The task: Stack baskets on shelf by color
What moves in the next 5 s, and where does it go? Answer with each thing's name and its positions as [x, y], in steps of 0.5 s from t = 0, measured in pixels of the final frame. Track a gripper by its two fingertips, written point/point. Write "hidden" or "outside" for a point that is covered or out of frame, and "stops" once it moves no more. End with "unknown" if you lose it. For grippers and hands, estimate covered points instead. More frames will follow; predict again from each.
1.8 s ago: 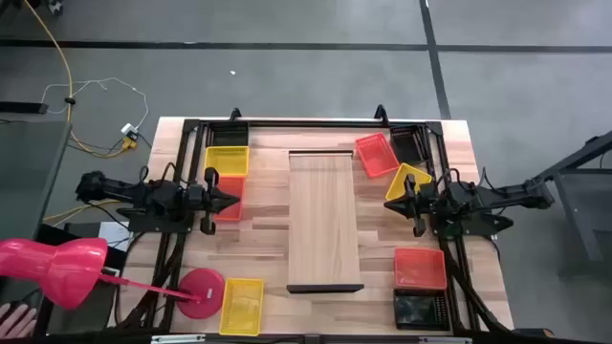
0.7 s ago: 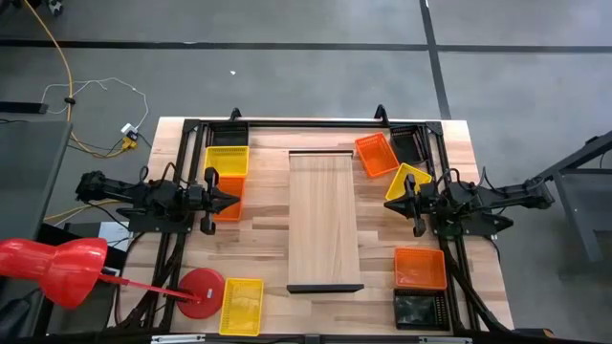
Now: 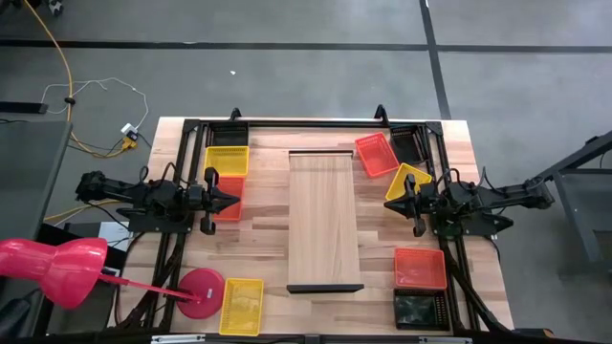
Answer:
yellow basket: [227, 161] [227, 161] [227, 161] [227, 161] [227, 161] [227, 161] [227, 161] [228, 155] [230, 145] [240, 139] [279, 159]
robot's left gripper: [240, 200]/[240, 200] [240, 200]/[240, 200] [228, 191]/[228, 191] [227, 165]/[226, 166] [214, 157]/[225, 159] [202, 159]/[215, 158] [201, 161]/[214, 161] [206, 160]/[209, 160] [207, 148]/[207, 148] [217, 139]/[217, 139] [266, 164]/[266, 164]

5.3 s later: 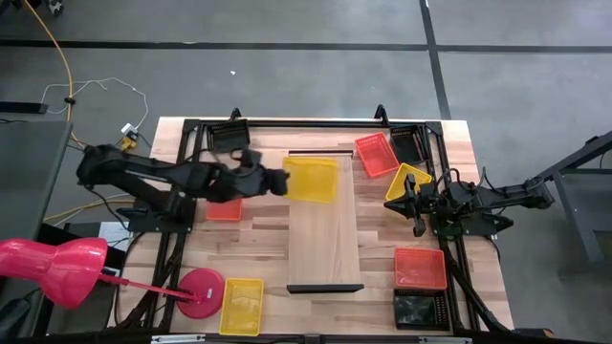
yellow basket: [310, 179] [323, 182] [319, 172] [319, 174] [319, 174] [319, 174] [319, 174] [319, 174] [319, 174] [319, 172] [319, 168]
robot's left gripper: [289, 173]/[289, 173] [300, 176]/[300, 176] [296, 167]/[296, 167] [295, 165]/[299, 166] [291, 150]/[297, 154] [267, 177]/[266, 183] [241, 171]/[241, 171] [239, 173]/[239, 173] stops
robot's right gripper: [384, 205]/[384, 205] [384, 205]/[384, 205] [384, 205]/[384, 205] [384, 205]/[384, 205] [384, 205]/[384, 205] [384, 205]/[384, 205] [422, 153]/[422, 153] [390, 169]/[390, 169] [337, 210]/[337, 210] [325, 199]/[325, 199] [326, 184]/[326, 184]

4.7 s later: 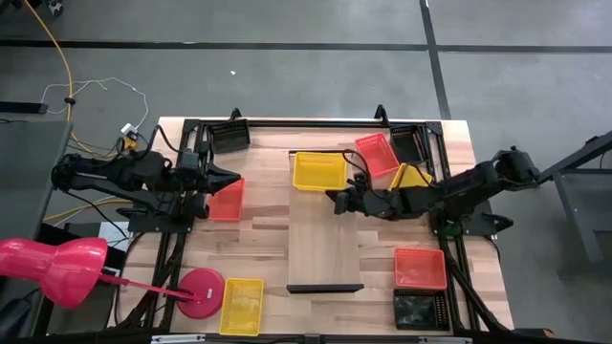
yellow basket: [408, 187] [408, 187] [408, 187] [408, 187] [408, 187] [408, 185] [408, 181] [407, 177] [363, 155] [326, 148] [309, 152]
robot's right gripper: [326, 192]/[326, 192] [325, 185]/[325, 185] [348, 205]/[348, 205] [397, 207]/[397, 207] [403, 213]/[405, 211] [393, 210]/[401, 202] [395, 210]/[401, 203] [401, 199]/[401, 199] [371, 161]/[371, 160] [335, 175]/[335, 175] [337, 163]/[337, 163]

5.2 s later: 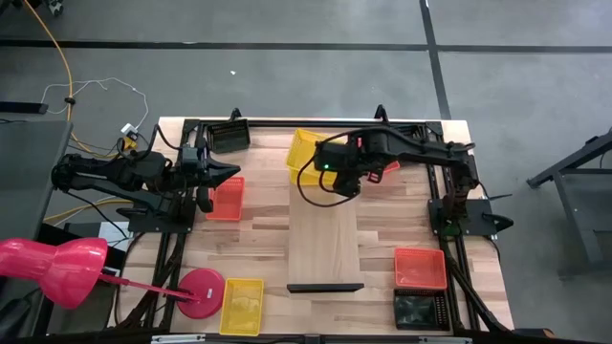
yellow basket: [312, 154] [313, 152] [312, 159] [313, 162] stops
robot's left gripper: [240, 168]/[240, 168] [240, 168]/[240, 168] [240, 168]/[240, 168] [240, 168]/[240, 168] [240, 168]/[240, 168] [240, 168]/[240, 168] [240, 168]/[240, 168] [240, 168]/[240, 168] [240, 168]/[240, 168] [255, 189]/[256, 196] [245, 243]/[241, 258]
robot's right gripper: [341, 166]/[341, 166] [339, 166]/[339, 166] [339, 172]/[337, 170] [344, 168]/[336, 161] [352, 178]/[350, 171] [325, 213]/[325, 213] [325, 191]/[325, 191] [327, 182]/[327, 182] [335, 198]/[335, 198] [359, 201]/[359, 201] [360, 200]/[360, 200]

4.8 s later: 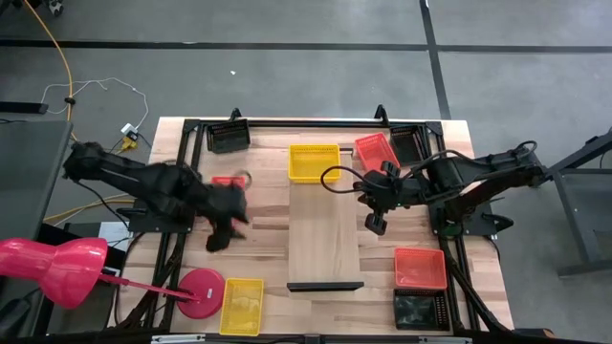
yellow basket: [242, 307] [242, 307] [242, 307] [242, 296] [242, 297] [242, 297] [242, 294] [247, 264] [272, 184] [304, 148] [315, 154]
robot's left gripper: [248, 225]/[245, 239] [240, 262]/[236, 278] [242, 283]/[237, 298] [243, 278]/[240, 293] [247, 265]/[244, 280] [245, 262]/[243, 275] [244, 269]/[243, 270] [238, 248]/[238, 248] [255, 171]/[255, 171] [288, 147]/[288, 147] [295, 160]/[295, 160]
robot's right gripper: [359, 200]/[359, 200] [364, 201]/[364, 201] [364, 202]/[364, 202] [365, 202]/[365, 202] [365, 202]/[365, 202] [365, 200]/[365, 200] [364, 199]/[364, 199] [363, 198]/[363, 198] [359, 195]/[359, 195] [360, 185]/[360, 185] [364, 186]/[364, 186]

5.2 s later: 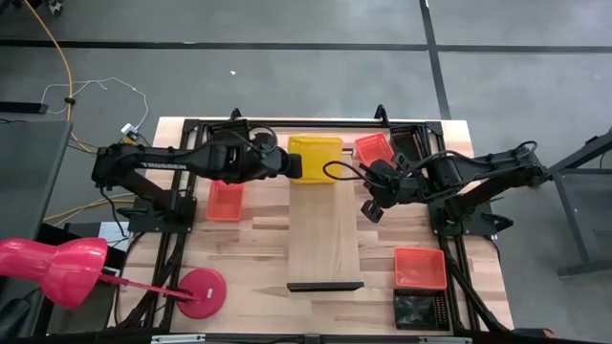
red basket: [377, 155] [377, 155] [377, 155] [377, 155] [377, 155] [377, 155] [377, 155] [377, 155] [378, 149] [383, 122] [368, 118]
robot's left gripper: [293, 158]/[293, 158] [290, 159]/[291, 159] [287, 156]/[294, 157] [265, 132]/[271, 138] [247, 149]/[248, 159] [246, 151]/[248, 160] [250, 166]/[250, 166] [248, 182]/[248, 182] stops
robot's right gripper: [364, 185]/[364, 185] [365, 182]/[365, 182] [365, 182]/[365, 182] [364, 190]/[364, 190] [383, 181]/[385, 180] [388, 179]/[399, 186] [386, 164]/[393, 174] [382, 165]/[388, 175] [381, 170]/[384, 175] [391, 143]/[391, 143] [367, 136]/[367, 136]

